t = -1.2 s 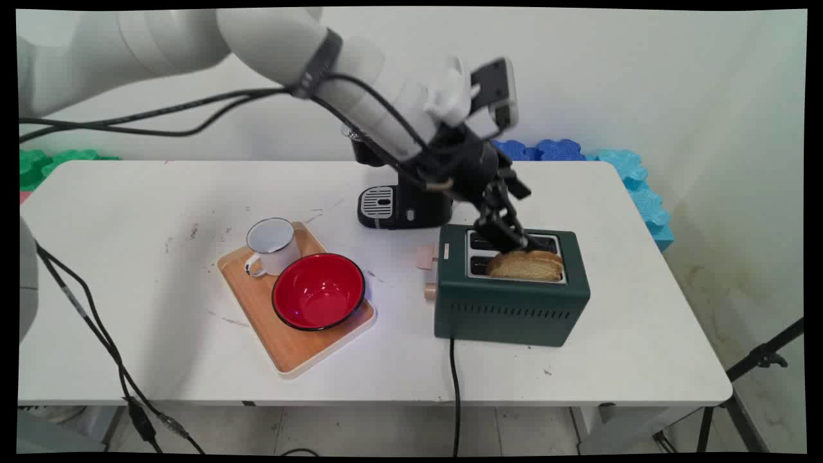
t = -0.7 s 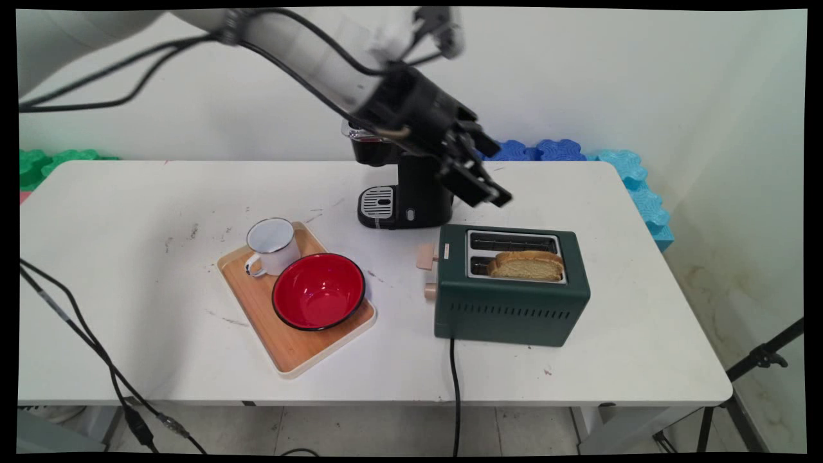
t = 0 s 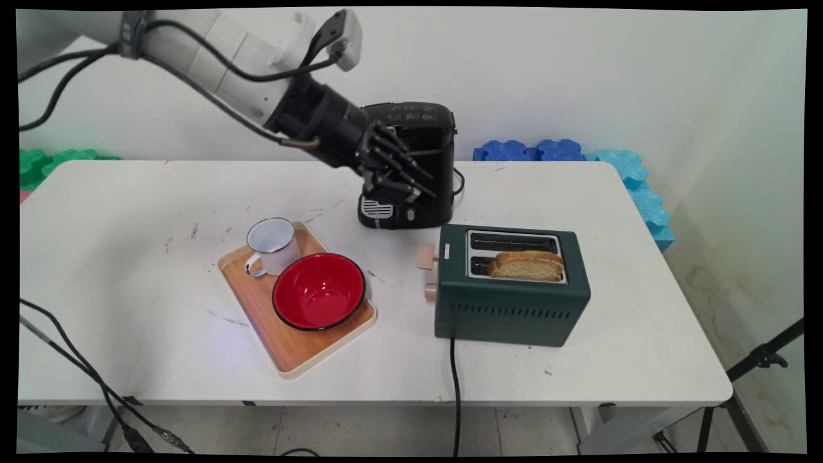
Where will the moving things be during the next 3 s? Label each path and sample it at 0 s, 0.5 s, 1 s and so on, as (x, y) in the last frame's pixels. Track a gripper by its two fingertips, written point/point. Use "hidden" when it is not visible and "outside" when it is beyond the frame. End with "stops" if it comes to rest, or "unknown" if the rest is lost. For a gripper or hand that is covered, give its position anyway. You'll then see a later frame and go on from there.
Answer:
black robot gripper: (433, 198)/(432, 181) (421, 220)/(422, 209) (409, 242)/(413, 237) (418, 254)/(423, 249) (423, 262)/(428, 256) stops

